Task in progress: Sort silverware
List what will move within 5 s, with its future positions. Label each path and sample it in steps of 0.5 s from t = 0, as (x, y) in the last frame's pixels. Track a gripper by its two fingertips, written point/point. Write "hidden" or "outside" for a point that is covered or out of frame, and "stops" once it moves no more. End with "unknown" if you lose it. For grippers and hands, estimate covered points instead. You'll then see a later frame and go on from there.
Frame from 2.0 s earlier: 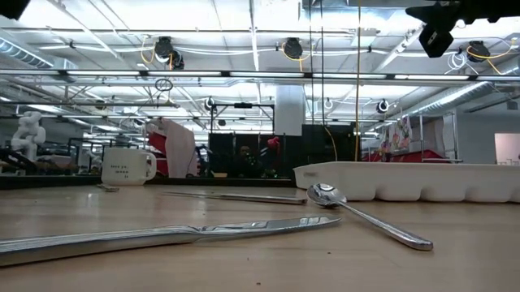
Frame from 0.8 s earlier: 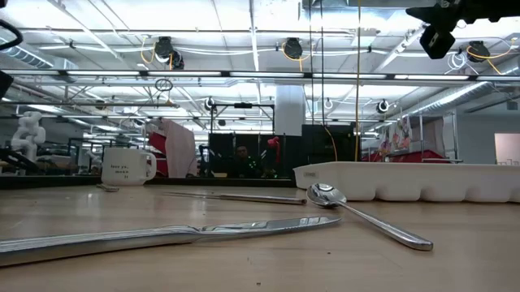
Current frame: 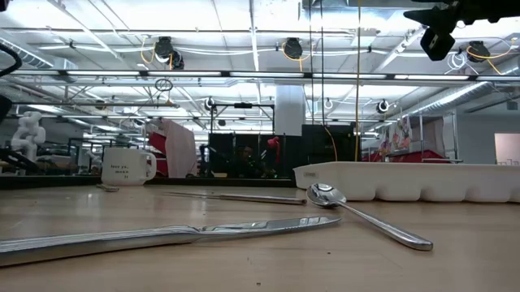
silver spoon: hidden hidden (167, 78) (243, 89) (318, 101) (354, 121) (359, 140) (363, 157) (362, 162) hidden hidden
robot's left gripper: outside outside (143, 90)/(143, 90) (227, 81)/(227, 81) (299, 97)/(299, 97) (338, 115)/(338, 115) (348, 138)/(348, 138) (352, 147)/(352, 147) (353, 156)/(354, 155) (345, 158)/(357, 152) (294, 114)/(307, 105)
robot's right gripper: outside/(402, 12) outside/(403, 13) (409, 2)/(403, 15) (409, 2)/(403, 15) (409, 2)/(403, 15) (409, 2)/(403, 15) (409, 3)/(403, 15) (409, 3)/(403, 15) (410, 3)/(403, 15) (410, 3)/(403, 15) (411, 9)/(405, 21)

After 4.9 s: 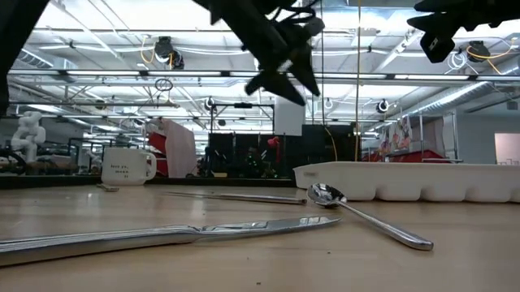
silver spoon: (365, 216) (365, 216) (365, 216) (365, 216) (363, 212) (378, 158) (385, 105) (354, 132) (358, 150) (358, 160) hidden
robot's left gripper: (311, 106)/(324, 97) (284, 163)/(299, 155) (306, 189)/(319, 178) (309, 189)/(321, 178) (326, 200)/(327, 199) (364, 149)/(365, 148) (385, 75)/(385, 75) (331, 109)/(331, 109) (347, 142)/(347, 142) (351, 147)/(351, 147) (344, 152)/(351, 147)
robot's right gripper: (411, 9)/(405, 21) (411, 9)/(405, 21) (412, 10)/(405, 22) (412, 11)/(406, 23) (412, 13)/(406, 25) (412, 14)/(406, 26) (413, 14)/(406, 26) (414, 17)/(407, 29) (414, 20)/(408, 31) (415, 27)/(409, 38) (415, 27)/(409, 38)

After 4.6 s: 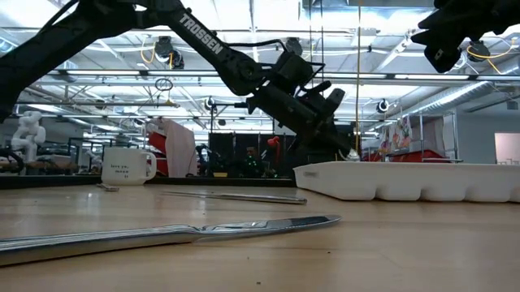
silver table knife: (236, 197) (236, 197) (236, 197) (236, 197) (236, 197) (236, 197) (245, 197) (241, 197) (241, 171) (283, 151) (352, 146)
robot's left gripper: (349, 150)/(351, 148) (344, 147)/(353, 141) (297, 87)/(306, 81) outside outside outside outside outside stops
robot's right gripper: (415, 27)/(409, 38) (415, 27)/(409, 38) (411, 31)/(407, 42) (356, 53)/(353, 63) (262, 85)/(263, 91) (224, 166)/(234, 172) (258, 231)/(266, 227) (258, 222)/(258, 222) (224, 166)/(224, 166) (280, 135)/(280, 135) (358, 119)/(358, 119)

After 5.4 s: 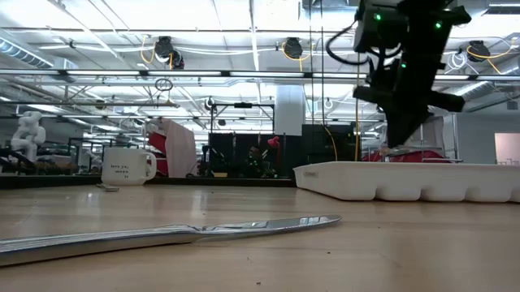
silver table knife: (107, 187) (107, 187) (107, 187) (107, 187) (107, 187) (107, 187) (107, 187) (108, 187) (111, 187) (119, 188) (147, 189)
robot's left gripper: outside outside outside (137, 21)/(150, 16) (109, 135)/(126, 135) (115, 163)/(133, 161) (103, 180)/(123, 179) (97, 194)/(117, 193) (94, 198)/(107, 198) (108, 196)/(108, 196) (135, 191)/(135, 191)
robot's right gripper: (392, 147)/(392, 147) (400, 170)/(400, 170) (398, 178)/(409, 179) (392, 170)/(408, 172) (385, 140)/(398, 144) (385, 134)/(395, 137) (386, 134)/(394, 136) (385, 134)/(392, 135) stops

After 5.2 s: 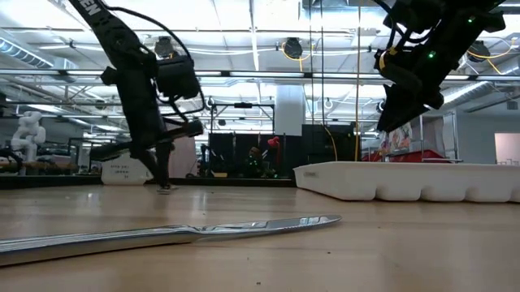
silver table knife: (167, 190) (199, 193) (213, 194) (213, 194) (214, 194) (218, 195) (222, 195) (225, 195) stops
robot's left gripper: (161, 189)/(161, 189) (194, 195)/(194, 195) (204, 174)/(204, 174) (214, 151)/(228, 144) (201, 184)/(219, 184) (205, 201)/(226, 202) (211, 218)/(212, 218) (217, 197)/(218, 197) (220, 158)/(220, 158) (164, 62)/(166, 61) (135, 7)/(137, 4)
robot's right gripper: (378, 131)/(385, 132) (352, 110)/(360, 116) (345, 101)/(352, 109) (344, 99)/(353, 109) (347, 101)/(355, 111) (348, 101)/(355, 111) (348, 102)/(355, 112) (348, 102)/(355, 112) (349, 100)/(354, 111) (334, 93)/(320, 100) (259, 143)/(243, 140)

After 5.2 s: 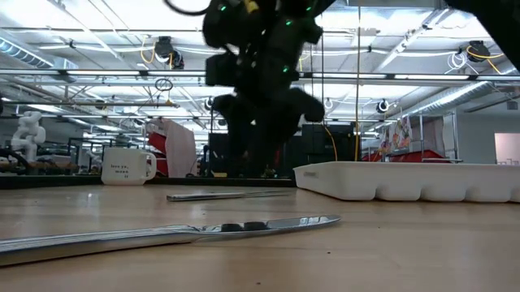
silver table knife: (229, 195) (229, 195) (229, 195) (232, 195) (230, 181) (253, 145) (291, 109) (339, 120) (389, 141) hidden (397, 165)
robot's right gripper: (247, 169)/(229, 163) (232, 201)/(214, 191) (238, 212)/(229, 208) (242, 219)/(241, 219) (221, 189)/(221, 189) (226, 136)/(226, 136) (287, 113)/(287, 113) (402, 104)/(402, 104) (423, 134)/(423, 134) (417, 156)/(417, 156) (410, 174)/(409, 174)

